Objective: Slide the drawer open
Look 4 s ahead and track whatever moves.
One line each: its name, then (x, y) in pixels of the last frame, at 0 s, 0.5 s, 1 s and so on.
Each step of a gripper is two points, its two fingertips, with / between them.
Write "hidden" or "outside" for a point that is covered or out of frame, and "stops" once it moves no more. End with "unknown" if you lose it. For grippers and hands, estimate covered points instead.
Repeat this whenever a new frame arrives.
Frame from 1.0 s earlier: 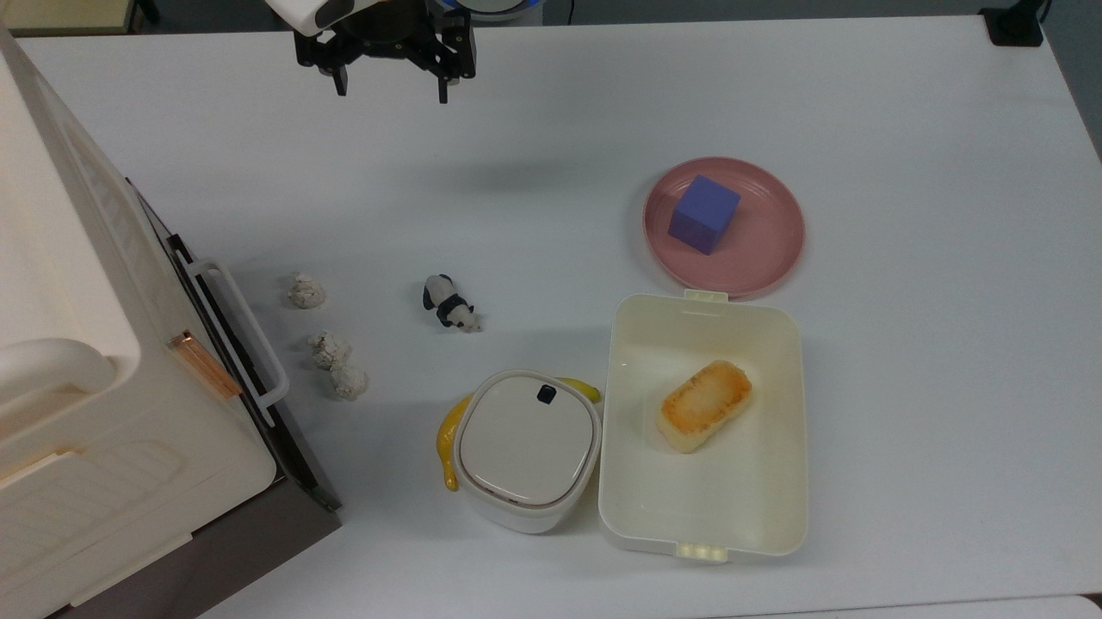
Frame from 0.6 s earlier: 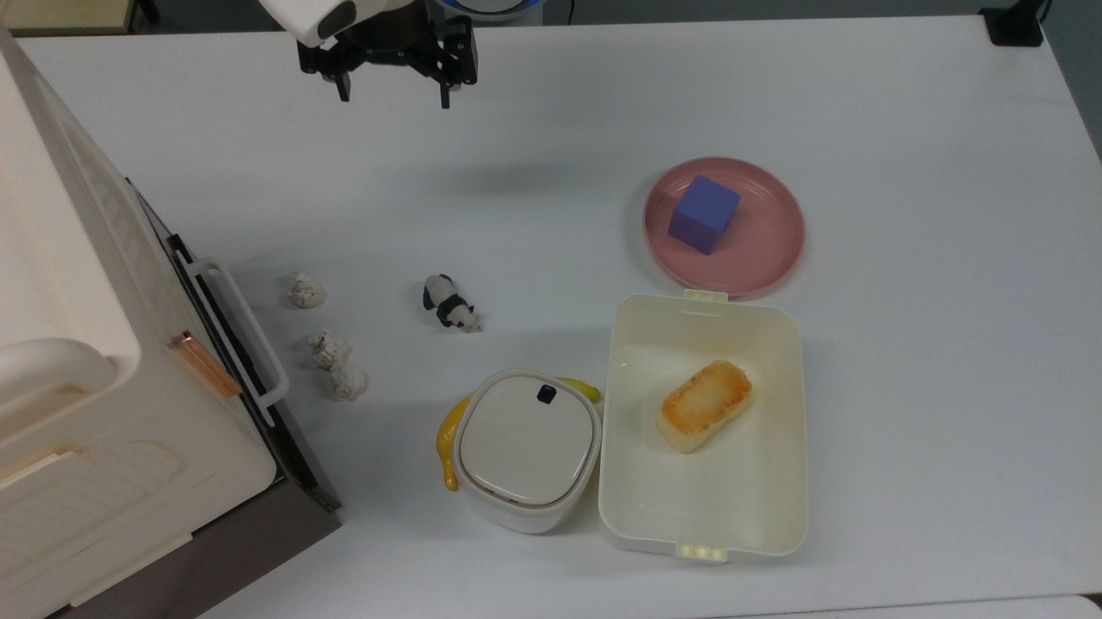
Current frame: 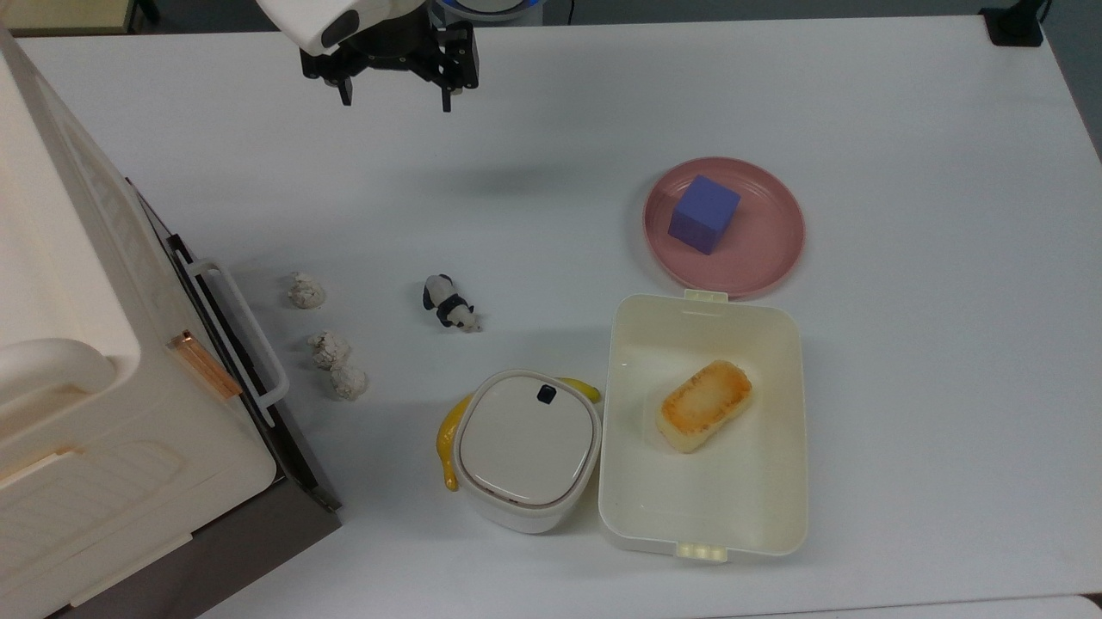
wooden drawer with white handle: (127, 390) (127, 390) (127, 390) (127, 390) (127, 390) (158, 376) (237, 339) (272, 324) (277, 322)
gripper: (353, 101)/(443, 106) (344, 132)/(436, 130) (306, 227)/(394, 218) (248, 306)/(330, 304) (221, 315)/(296, 315) (242, 328)/(281, 327) (340, 278)/(369, 275) (394, 256)/(456, 252) (402, 144)/(492, 147)

